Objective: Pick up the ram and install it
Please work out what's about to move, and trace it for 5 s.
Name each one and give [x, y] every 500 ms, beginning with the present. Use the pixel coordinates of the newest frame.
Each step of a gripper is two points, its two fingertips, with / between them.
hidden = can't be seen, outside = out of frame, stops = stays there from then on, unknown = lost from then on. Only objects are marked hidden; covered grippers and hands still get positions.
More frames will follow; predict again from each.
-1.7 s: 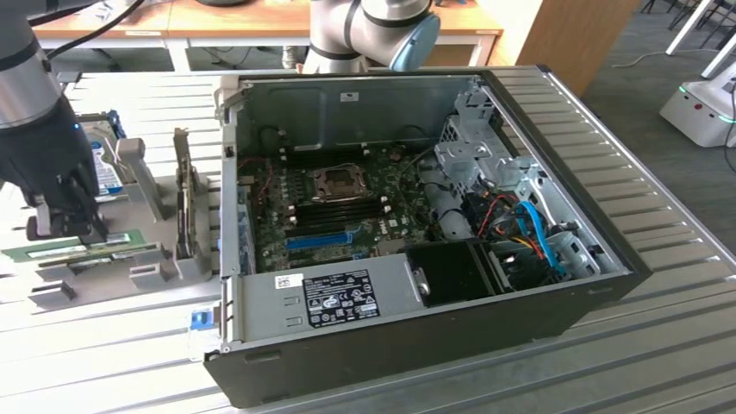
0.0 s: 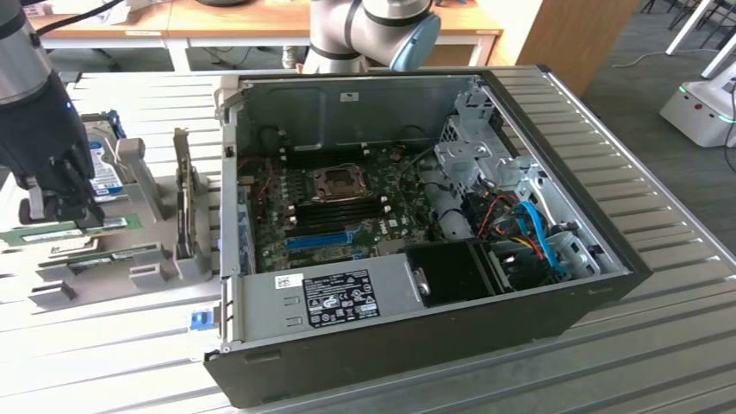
green RAM stick: [70, 229] [69, 227] [69, 223] [69, 221] [68, 215] [68, 209] [67, 203] [67, 197] [67, 192] [66, 187] [65, 182]
black robot gripper: [90, 227]/[91, 221] [89, 223]/[90, 217] [89, 220]/[90, 215] [89, 217]/[90, 212] [89, 213]/[90, 207] [89, 208]/[90, 202] [89, 202]/[90, 196] [88, 196]/[89, 190] [87, 190]/[88, 184] [87, 185]/[88, 179] [86, 180]/[87, 174]

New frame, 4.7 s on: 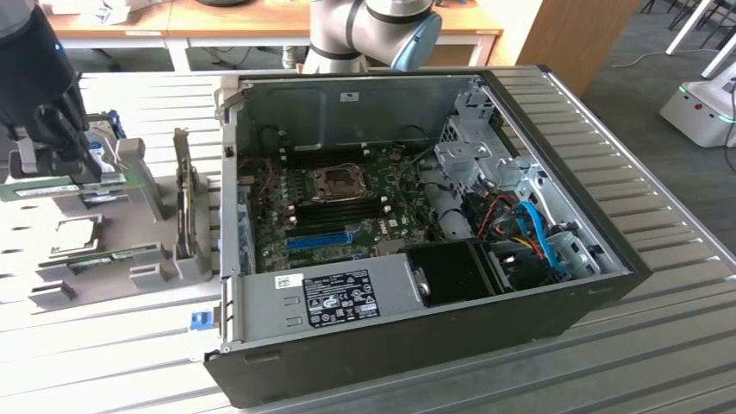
green RAM stick: [66, 185] [65, 180] [64, 177] [63, 173] [62, 169] [61, 163] [60, 155] [58, 152] [57, 148] [55, 145] [53, 143]
black robot gripper: [86, 183]/[87, 177] [85, 178]/[86, 172] [85, 174]/[86, 169] [85, 171]/[86, 165] [84, 166]/[85, 161] [82, 161]/[84, 155] [82, 154]/[83, 148] [80, 150]/[81, 145] [79, 147]/[80, 141] [78, 143]/[79, 137] [76, 141]/[78, 135]

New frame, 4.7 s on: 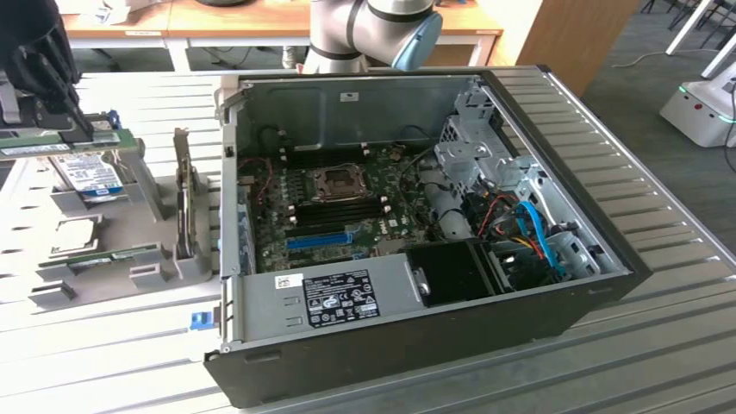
green RAM stick: [54, 144] [53, 143] [51, 143] [50, 143] [48, 141] [47, 140] [46, 138] [64, 137] [82, 136] [99, 135] [117, 135]
black robot gripper: [77, 141]/[78, 136] [76, 140]/[77, 135] [73, 142]/[75, 136] [72, 141]/[73, 136] [71, 139]/[72, 133] [70, 137]/[71, 131] [69, 135]/[70, 129] [87, 133]/[88, 128] [105, 132]/[106, 126] [123, 131]/[125, 125] [141, 130]/[143, 124]

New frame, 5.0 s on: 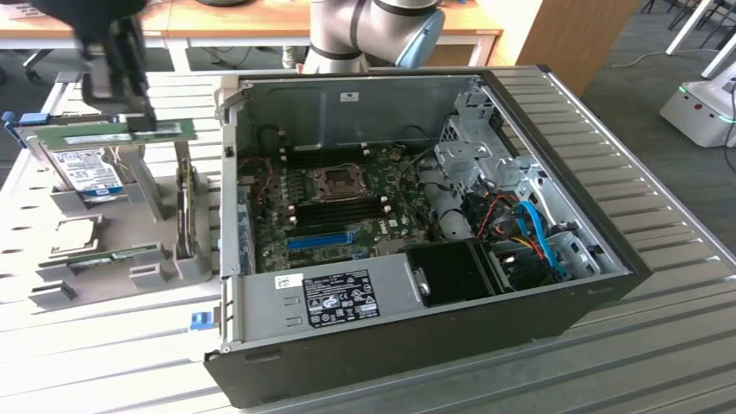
green RAM stick: [117, 135] [147, 132] [173, 131] [195, 129] [217, 128] [242, 127] [264, 126] [283, 124] [303, 124] [322, 123] [339, 123]
black robot gripper: [141, 130]/[143, 124] [170, 129]/[171, 123] [196, 127]/[197, 121] [219, 126]/[219, 120] [242, 124]/[242, 119] [266, 124]/[266, 118] [289, 123]/[289, 117] [308, 122]/[308, 116] [329, 121]/[328, 116] [348, 120]/[347, 115] [366, 120]/[365, 114]

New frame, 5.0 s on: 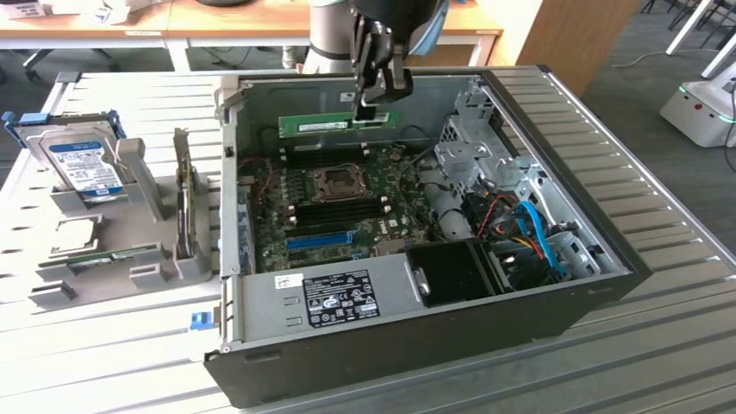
green RAM stick: [339, 123] [343, 122] [346, 123] [348, 125] [348, 131] [347, 139] [347, 145] [347, 148] [347, 149] [346, 146] [345, 143]
black robot gripper: [366, 120]/[365, 114] [370, 119]/[369, 113] [373, 119]/[372, 114] [376, 121]/[374, 116] [375, 128]/[374, 122] [374, 136]/[373, 130] [373, 142]/[372, 136] [373, 146]/[371, 140] [373, 147]/[371, 141] [371, 144]/[370, 138] [370, 141]/[368, 135]

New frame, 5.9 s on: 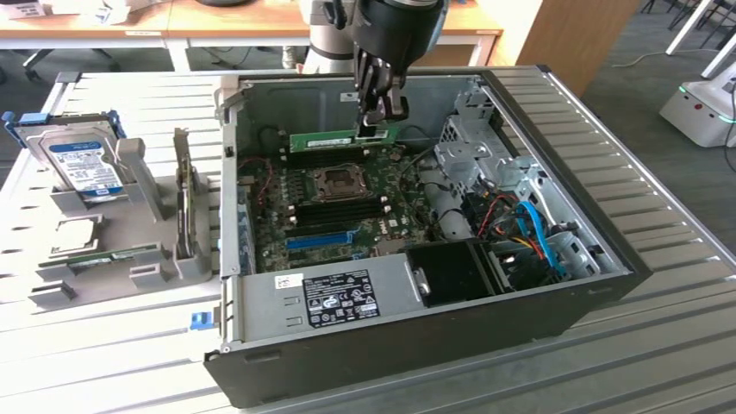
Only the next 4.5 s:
green RAM stick: [343, 138] [343, 138] [343, 138] [343, 141] [342, 147] [342, 152] [341, 157] [340, 163] [339, 168] [338, 173]
black robot gripper: [367, 136]/[366, 130] [367, 136]/[366, 130] [367, 136]/[366, 130] [367, 139]/[366, 133] [366, 144]/[365, 139] [366, 149]/[365, 144] [365, 155]/[364, 149] [364, 160]/[363, 155] [363, 165]/[362, 160] [362, 169]/[361, 164]

